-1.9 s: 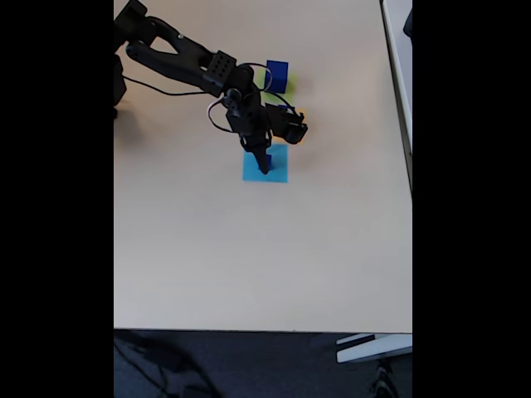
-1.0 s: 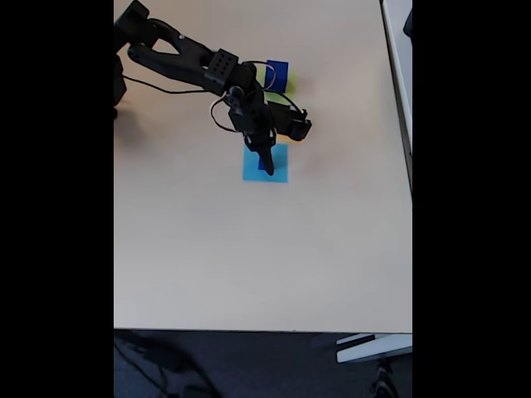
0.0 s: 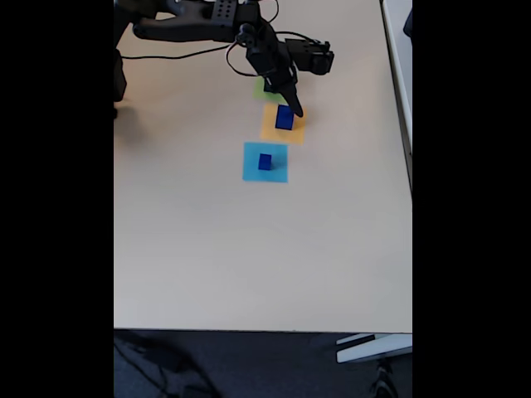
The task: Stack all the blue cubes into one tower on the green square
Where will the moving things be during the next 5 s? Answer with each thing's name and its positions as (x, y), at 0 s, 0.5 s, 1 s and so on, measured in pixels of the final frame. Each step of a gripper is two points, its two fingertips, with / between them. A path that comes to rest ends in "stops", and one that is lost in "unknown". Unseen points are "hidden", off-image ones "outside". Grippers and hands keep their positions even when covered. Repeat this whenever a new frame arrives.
tiny blue cube: (286, 114) (286, 114) (286, 114) hidden hidden hidden (287, 115) (288, 115) (288, 115) (286, 123) (281, 133)
gripper: (297, 96)/(302, 116) (295, 93)/(299, 112) (293, 98)/(297, 117) (288, 105)/(291, 122) (288, 107)/(290, 119) (287, 110)/(290, 120) (289, 111)/(291, 119) (289, 112)/(290, 116) (288, 113)/(290, 116) (285, 120)/(286, 123) (277, 132)/(278, 136)

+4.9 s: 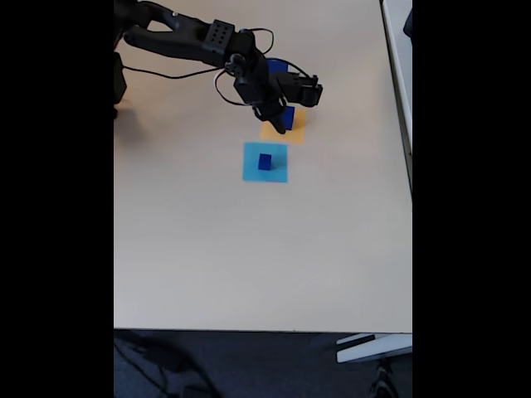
tiny blue cube: (284, 129) (272, 149) (272, 153) (270, 158) (268, 159) stops
gripper: (282, 127)/(283, 130) (271, 146)/(271, 150) (271, 149)/(271, 153) (269, 155)/(269, 159) (268, 156)/(268, 160) (267, 156)/(267, 162) (268, 156)/(268, 166) (286, 132)/(287, 142) (297, 107)/(297, 127) (297, 100)/(298, 124) (295, 103)/(293, 128)

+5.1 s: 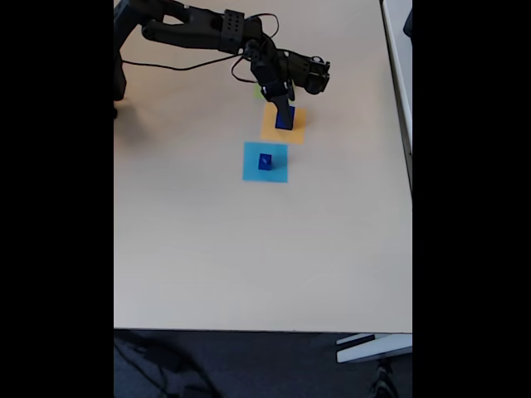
medium blue cube: (285, 118) (285, 118) (285, 118) (287, 112) (289, 106) (299, 72) (291, 51) (282, 55) (279, 62) stops
gripper: (295, 101)/(294, 126) (294, 103)/(293, 126) (291, 105)/(291, 125) (286, 108)/(286, 120) (287, 105)/(288, 115) (298, 66)/(299, 77) (293, 40)/(293, 51) (282, 48)/(283, 59) (278, 56)/(279, 67) stops

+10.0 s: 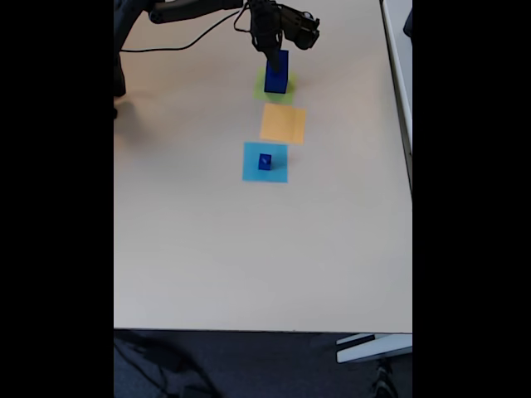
gripper: (280, 57)/(279, 69) (280, 56)/(279, 73) (280, 56)/(280, 73) (280, 58)/(281, 75) (287, 52)/(288, 71) (299, 58)/(304, 87) (292, 93)/(294, 121) (283, 128)/(282, 154) (275, 143)/(274, 167) (270, 147)/(270, 171) (281, 145)/(280, 170)

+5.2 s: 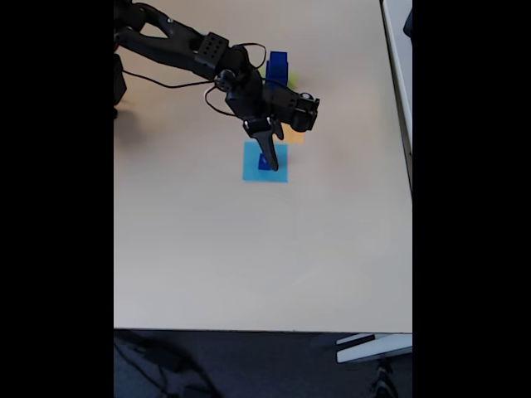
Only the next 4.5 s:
gripper: (284, 139)/(279, 167) (285, 137)/(276, 163) (282, 142)/(270, 167) (277, 144)/(265, 168) (273, 148)/(260, 170) (272, 150)/(258, 173) (270, 153)/(258, 173) (274, 155)/(263, 174) stops

